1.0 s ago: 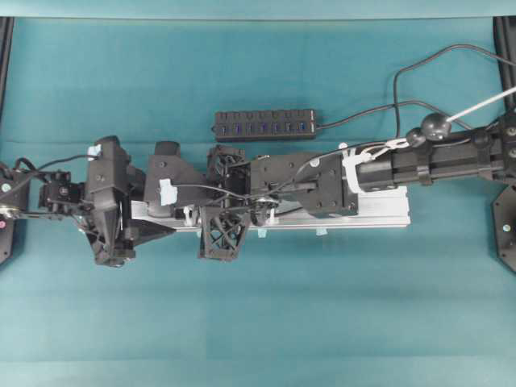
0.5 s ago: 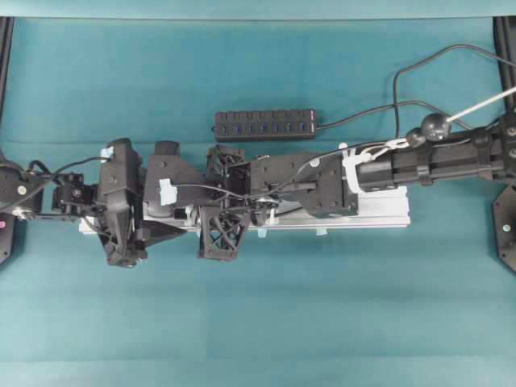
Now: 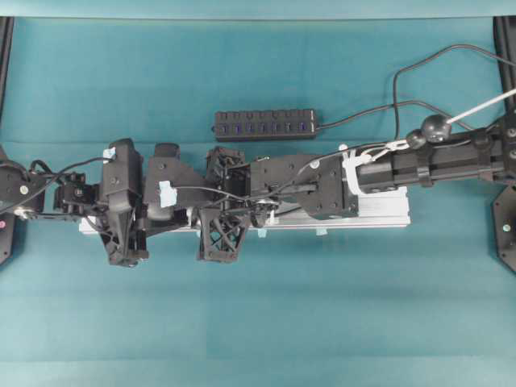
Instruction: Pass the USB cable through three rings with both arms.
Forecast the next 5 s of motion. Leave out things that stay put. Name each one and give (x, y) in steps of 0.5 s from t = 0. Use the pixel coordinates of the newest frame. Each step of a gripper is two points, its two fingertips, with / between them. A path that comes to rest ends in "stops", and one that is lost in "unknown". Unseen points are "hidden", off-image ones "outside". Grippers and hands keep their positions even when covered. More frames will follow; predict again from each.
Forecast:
black USB cable: (348, 182) (348, 182) (345, 185) (341, 188) (337, 191) (334, 192) stops
robot's left gripper: (184, 210)/(185, 222) (184, 210)/(185, 222) (172, 212)/(173, 223) (160, 209)/(161, 221) (145, 206)/(146, 218) (131, 203)/(132, 215) (127, 201)/(127, 213) (127, 200)/(128, 213) (129, 199)/(129, 211) stops
robot's right gripper: (192, 217)/(192, 215) (193, 219)/(194, 214) (197, 244)/(202, 190) (219, 222)/(226, 169) (261, 207)/(270, 154) (289, 205)/(298, 152) (319, 206)/(329, 154) (330, 210)/(341, 158) (339, 214)/(348, 163) (346, 214)/(355, 163) (342, 214)/(350, 162)

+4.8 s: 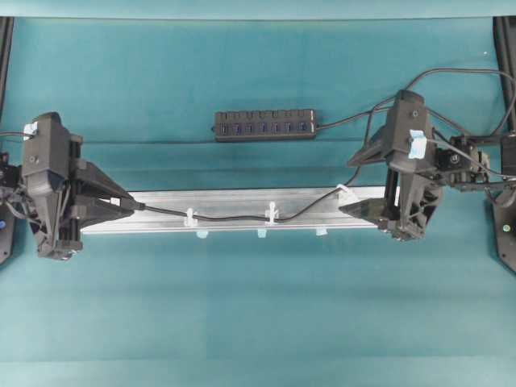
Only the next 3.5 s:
robot's right gripper: (342, 212)/(351, 160) (339, 212)/(346, 160) (342, 201)/(349, 145) (343, 200)/(350, 143) stops

